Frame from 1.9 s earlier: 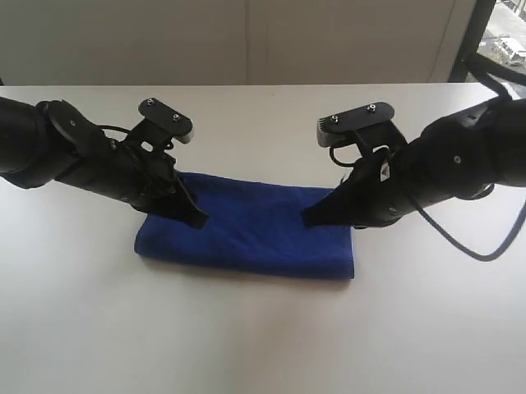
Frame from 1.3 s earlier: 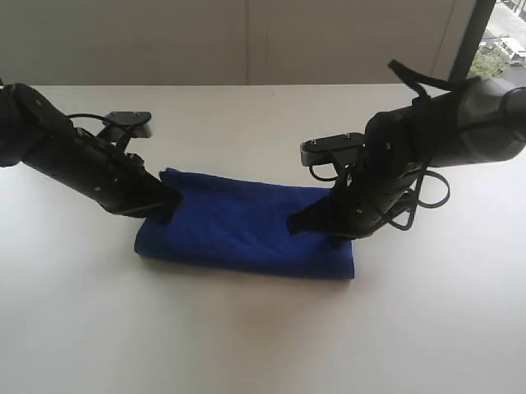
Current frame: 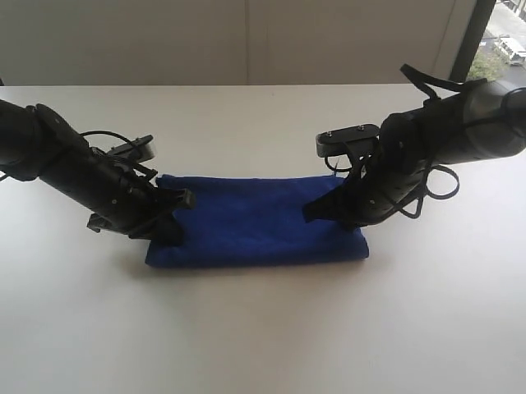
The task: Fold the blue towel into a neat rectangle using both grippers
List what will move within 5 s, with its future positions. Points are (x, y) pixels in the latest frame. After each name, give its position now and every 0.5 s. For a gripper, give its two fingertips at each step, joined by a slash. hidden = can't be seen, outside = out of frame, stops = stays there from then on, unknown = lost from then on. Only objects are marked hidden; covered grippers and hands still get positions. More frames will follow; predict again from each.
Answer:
robot's left gripper: (179, 245)/(182, 244) (169, 214)/(171, 214) (161, 177)/(163, 177) (39, 148)/(42, 148) outside outside outside stops
robot's right gripper: (345, 225)/(345, 225) (351, 202)/(351, 202) (364, 172)/(364, 172) (469, 148)/(469, 148) (500, 127)/(501, 127) outside outside outside outside outside outside

